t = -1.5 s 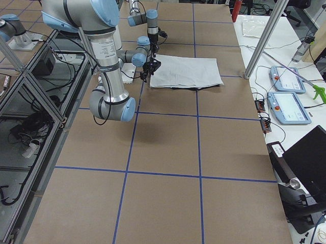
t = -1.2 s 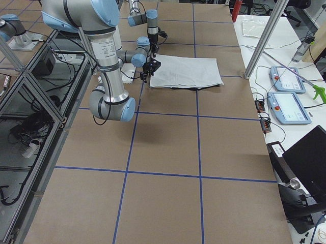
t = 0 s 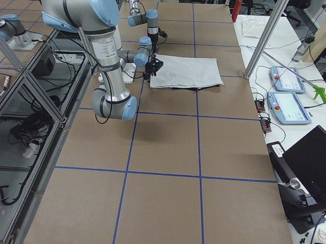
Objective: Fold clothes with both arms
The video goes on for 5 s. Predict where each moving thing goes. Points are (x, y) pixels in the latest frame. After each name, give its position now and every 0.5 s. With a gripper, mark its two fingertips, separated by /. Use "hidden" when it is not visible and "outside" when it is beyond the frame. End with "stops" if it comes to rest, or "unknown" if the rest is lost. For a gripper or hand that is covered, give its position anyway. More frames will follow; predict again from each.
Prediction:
light grey shirt with black trim: (185, 72) (185, 72) (185, 72) (184, 72) (183, 72) (178, 71) (172, 70) (175, 70) (177, 71) (180, 71) (182, 71)
robot's left gripper: (155, 57)/(155, 57) (155, 57)/(155, 57) (155, 57)/(155, 57) (155, 57)/(155, 57) (154, 56)/(154, 56) (146, 51)/(146, 51) (141, 47)/(141, 47) (149, 46)/(149, 46) (163, 45)/(163, 46) (171, 44)/(171, 44) (175, 44)/(175, 44)
robot's right gripper: (155, 76)/(149, 82) (154, 77)/(148, 83) (153, 78)/(149, 82) (151, 78)/(151, 79) (151, 75)/(151, 75) (146, 69)/(146, 69) (143, 66)/(143, 66) (154, 65)/(153, 66) (166, 64)/(165, 65) (176, 66)/(176, 66) (182, 64)/(182, 64)

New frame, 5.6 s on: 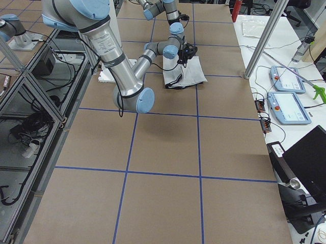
robot's left gripper: (180, 45)/(180, 45) (185, 48)/(186, 48) (187, 49)/(187, 49) (188, 50)/(188, 50) (191, 48)/(192, 48) (191, 45)/(195, 45) (184, 49)/(187, 50) (176, 56)/(178, 57) (174, 57)/(177, 59) (171, 59)/(174, 60) (168, 60)/(171, 61)
robot's right gripper: (186, 65)/(186, 65) (188, 66)/(188, 66) (192, 66)/(192, 67) (193, 67)/(193, 67) (195, 65)/(192, 69) (197, 61)/(191, 70) (197, 60)/(191, 69) (197, 60)/(191, 69) (198, 60)/(192, 69) stops

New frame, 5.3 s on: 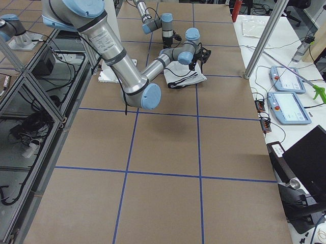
robot's left gripper: (167, 59)/(170, 61) (167, 52)/(171, 55) (177, 40)/(179, 43) (187, 21)/(187, 25) (188, 2)/(185, 7) outside/(181, 2) outside/(181, 1) outside/(179, 0) stops
robot's right gripper: (199, 61)/(194, 71) (199, 64)/(193, 74) (197, 76)/(193, 86) (194, 95)/(193, 107) (186, 124)/(188, 137) (179, 136)/(182, 152) (181, 136)/(183, 151) (178, 140)/(179, 157) (172, 151)/(172, 168) (167, 160)/(168, 178) (169, 157)/(170, 176)

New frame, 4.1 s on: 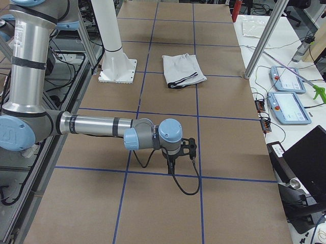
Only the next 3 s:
robot's right gripper: (170, 154)/(170, 172) (168, 160)/(169, 178) (169, 157)/(170, 175) stops

